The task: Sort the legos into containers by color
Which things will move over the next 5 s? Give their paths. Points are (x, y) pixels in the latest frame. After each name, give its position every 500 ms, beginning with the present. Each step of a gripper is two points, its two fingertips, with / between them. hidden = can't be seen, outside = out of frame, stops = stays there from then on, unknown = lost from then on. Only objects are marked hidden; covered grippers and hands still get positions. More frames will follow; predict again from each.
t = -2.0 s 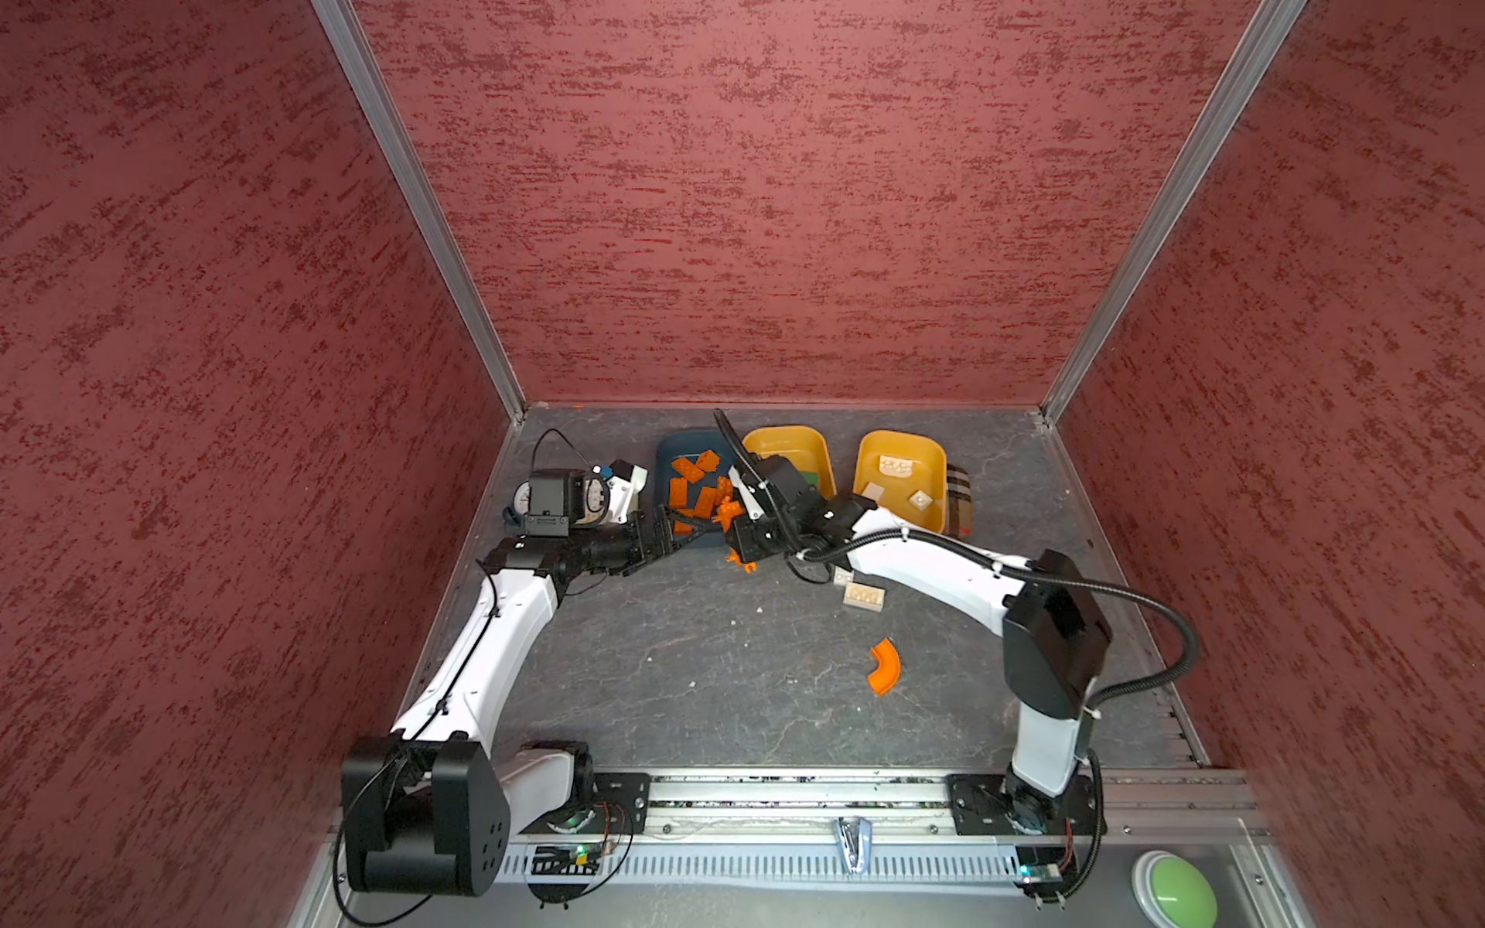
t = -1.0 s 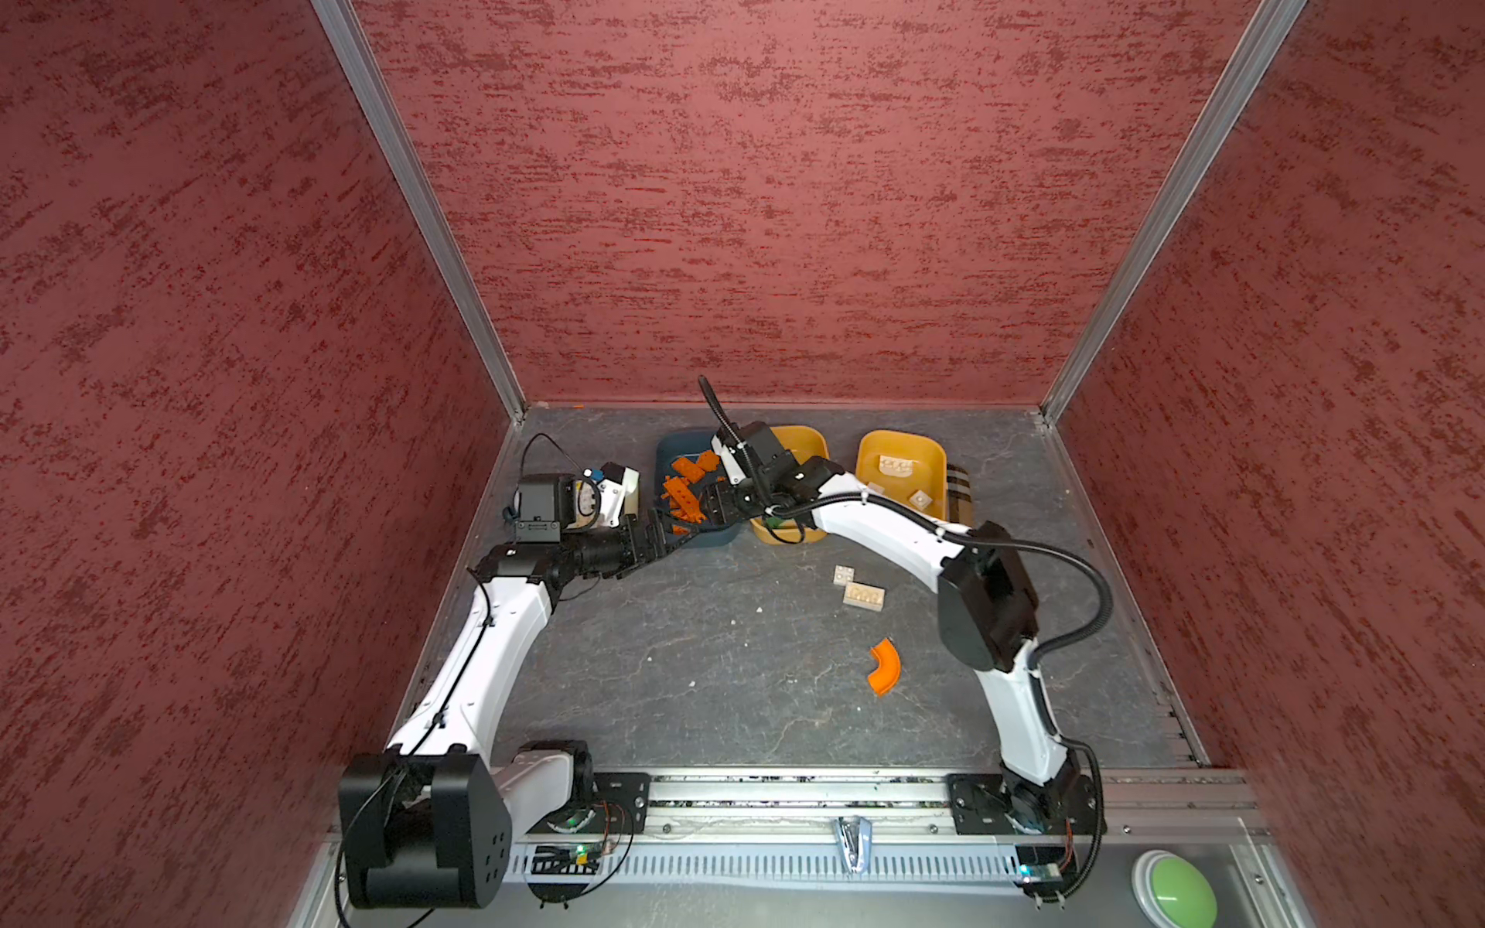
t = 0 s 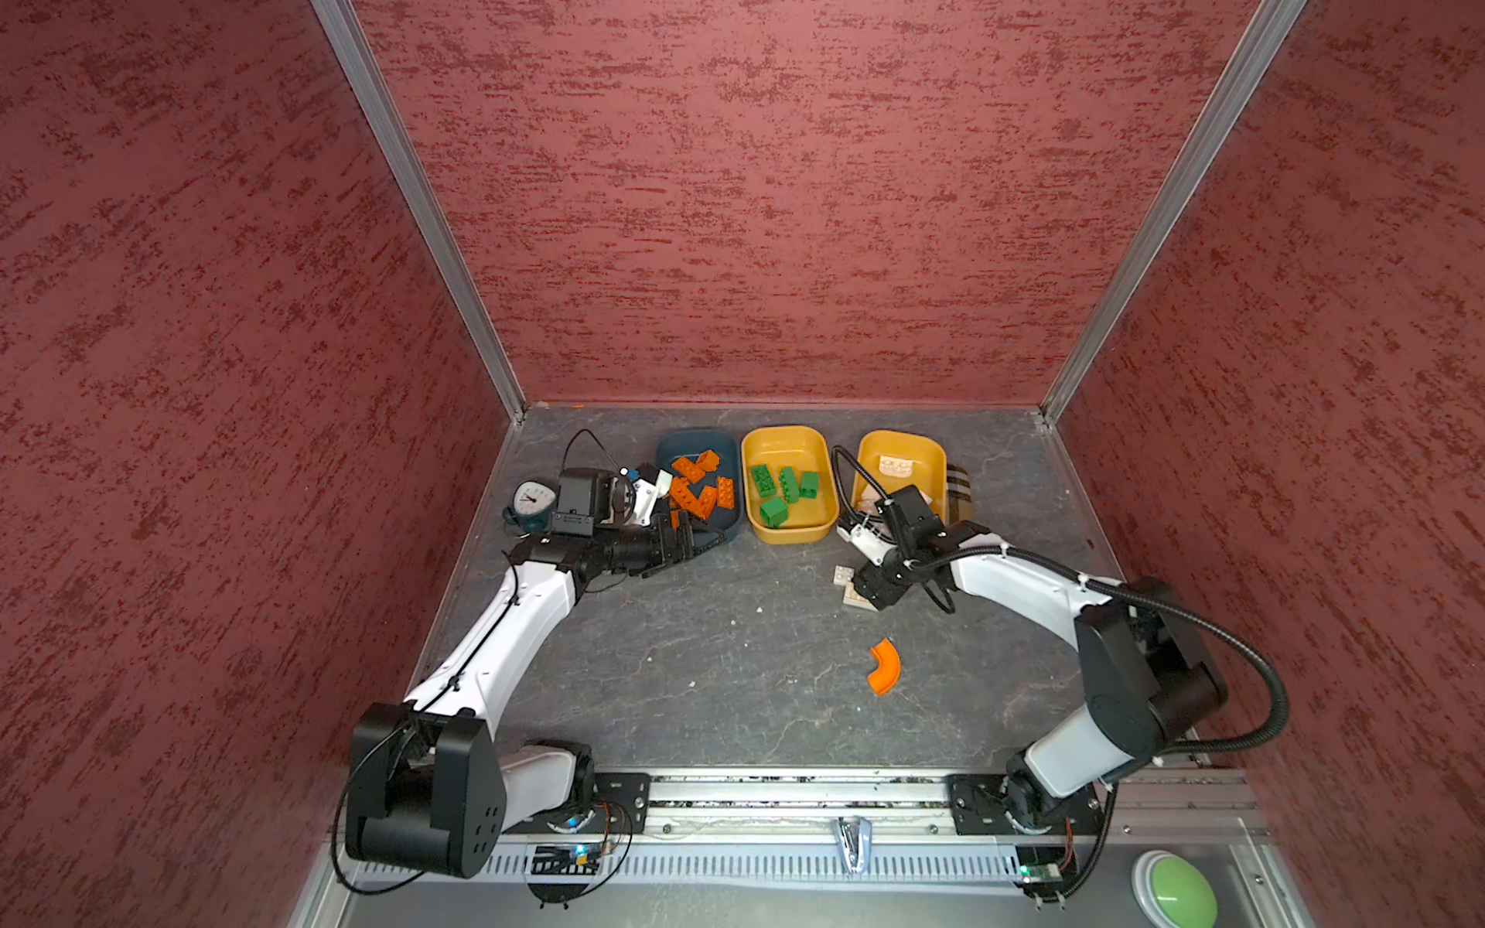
large cream lego brick: (863, 596) (863, 596) (870, 548) hidden hidden hidden (893, 503) stops
small cream lego brick: (842, 575) (845, 571) (845, 571) (845, 571) (845, 571) hidden hidden hidden hidden (905, 513) (905, 513)
robot's right gripper: (858, 591)/(885, 562) (856, 600)/(869, 583) (866, 554)/(877, 542) (897, 493)/(911, 486) (870, 508)/(903, 495) (827, 575)/(857, 565) (838, 569)/(850, 565) (869, 483)/(880, 481) (902, 494)/(919, 492) (908, 529)/(939, 529) (881, 636)/(922, 643)

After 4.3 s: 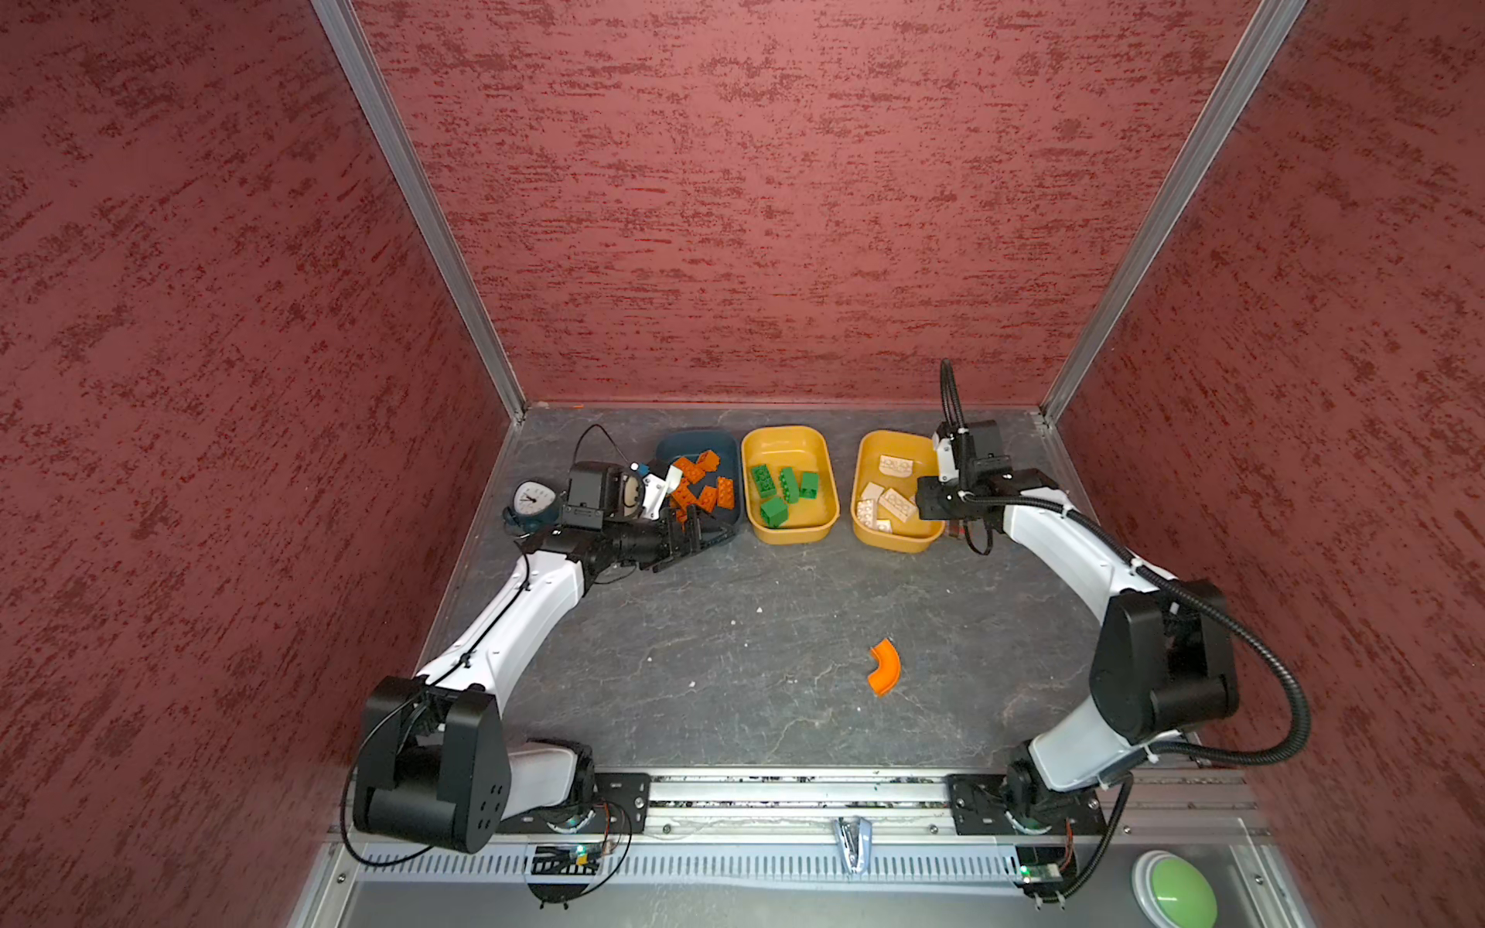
curved orange lego piece: (884, 668) (884, 668) (884, 668) (888, 670) (896, 673) (898, 631) (907, 496) stops
robot's right gripper: (917, 499)/(945, 499) (895, 597)/(930, 601) (865, 661)/(908, 671) (877, 665)/(907, 673) (886, 672)/(908, 678) (888, 625)/(909, 631) (902, 492)/(921, 497) (899, 472)/(924, 478) (901, 472)/(930, 477) (893, 483)/(919, 485) (895, 486)/(914, 490)

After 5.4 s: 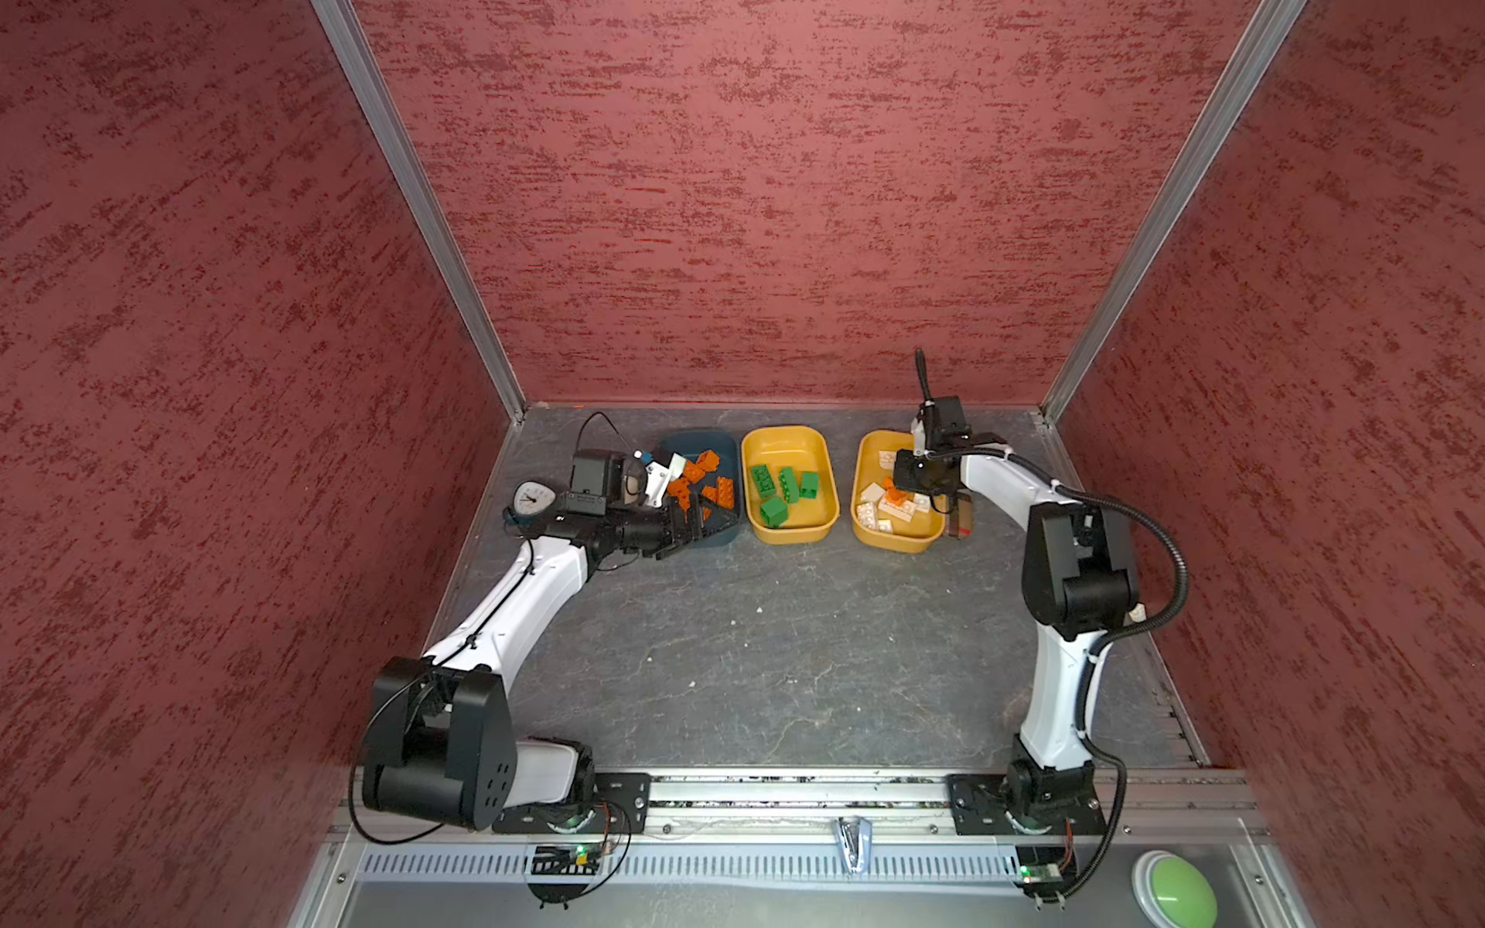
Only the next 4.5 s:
curved orange lego piece: (907, 490) (907, 490) hidden hidden hidden hidden (720, 501) (716, 506) stops
robot's left gripper: (705, 534)/(735, 519) (699, 532)/(730, 517) (698, 532)/(728, 518) (695, 531)/(725, 516) (694, 531)/(724, 516) (668, 527)/(698, 509) (646, 525)/(679, 505) (604, 542)/(649, 522) (576, 539)/(629, 529) (575, 519)/(627, 514)
robot's right gripper: (899, 478)/(914, 481) (896, 471)/(924, 477) (894, 488)/(920, 499) (905, 493)/(923, 499) (911, 483)/(927, 489) (809, 486)/(826, 486) (712, 500)/(738, 496) (834, 470)/(880, 467) (953, 521)/(1005, 528) (963, 516)/(1016, 522)

